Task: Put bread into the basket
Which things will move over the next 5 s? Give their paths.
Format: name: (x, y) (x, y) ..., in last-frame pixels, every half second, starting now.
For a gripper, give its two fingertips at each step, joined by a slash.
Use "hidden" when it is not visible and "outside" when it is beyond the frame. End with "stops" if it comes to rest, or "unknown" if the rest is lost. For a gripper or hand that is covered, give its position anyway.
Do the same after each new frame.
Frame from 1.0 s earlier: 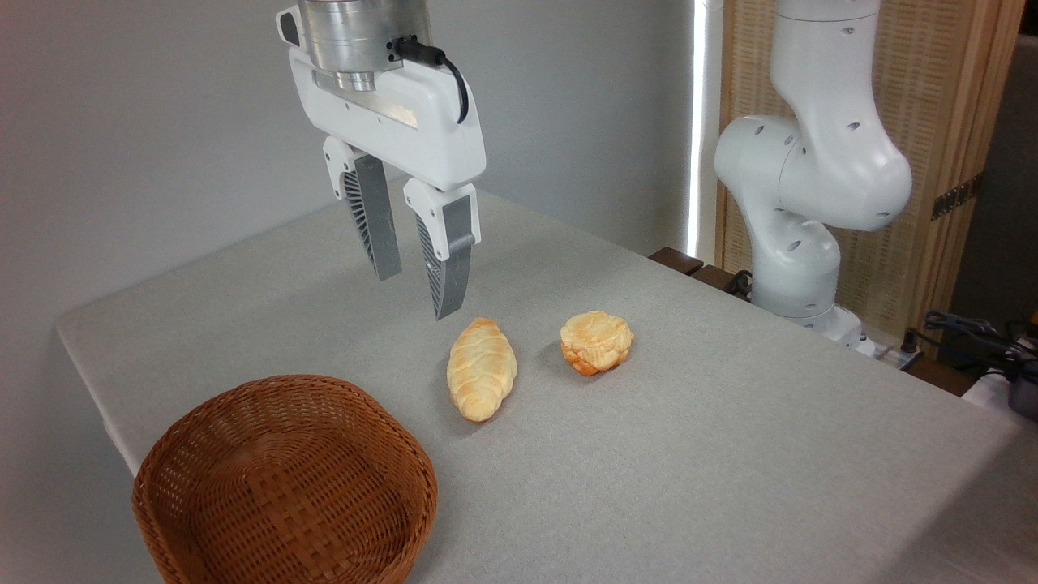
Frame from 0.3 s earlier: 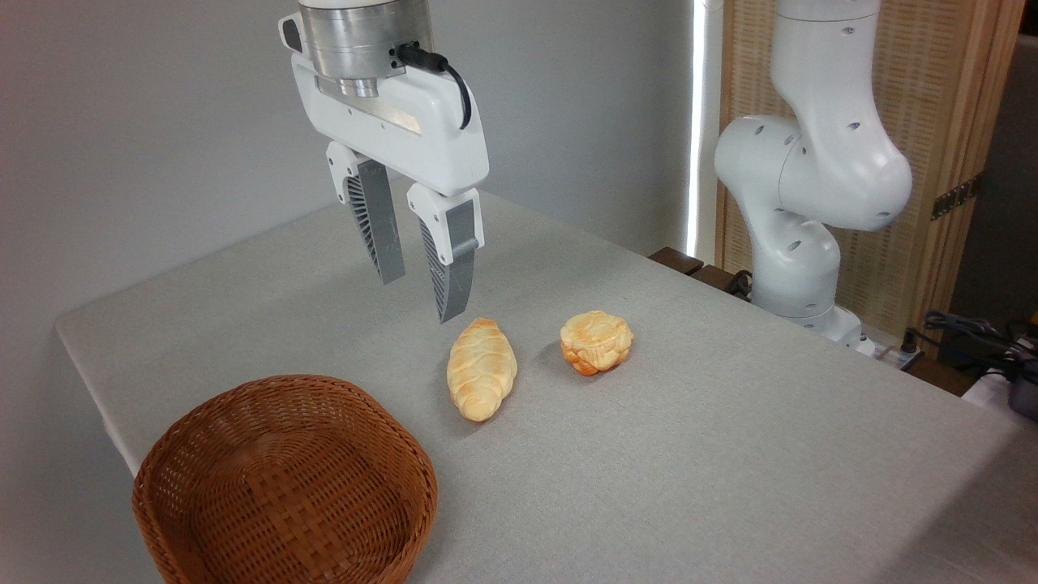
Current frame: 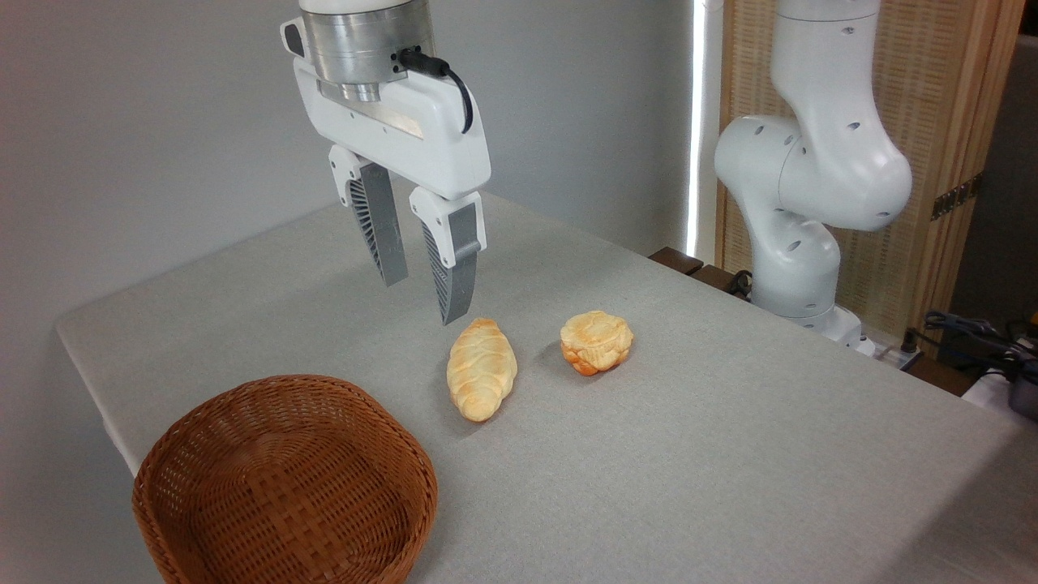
long croissant bread: (482, 370) (482, 370) (482, 370) (482, 370) (482, 371) (483, 373) (483, 372) (483, 371) (477, 360) (420, 330) (323, 340)
robot gripper: (396, 282)/(456, 321) (418, 281)/(478, 316) (439, 282)/(495, 313) (433, 326)/(495, 347) (444, 350)/(506, 367) (446, 364)/(507, 382) (450, 367)/(502, 382) (452, 365)/(501, 381) (452, 354)/(491, 372) (407, 322)/(429, 338) (317, 331)/(333, 351)

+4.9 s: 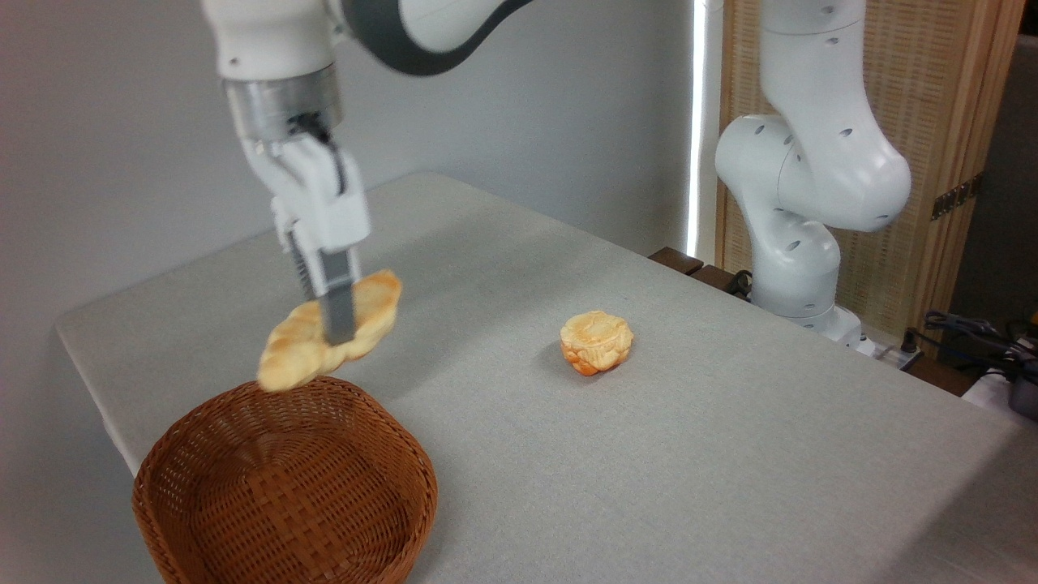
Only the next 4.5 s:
long croissant bread: (331, 333) (292, 372) (254, 411) (251, 427) (256, 437) (259, 444) stops
robot gripper: (324, 323)/(341, 342) (288, 362)/(303, 384) (251, 401)/(265, 425) (257, 385)/(280, 413) (274, 356)/(307, 387) (295, 327)/(338, 362) (335, 302)/(383, 337) (375, 276)/(428, 313) (381, 282)/(435, 318) (384, 284)/(436, 320)

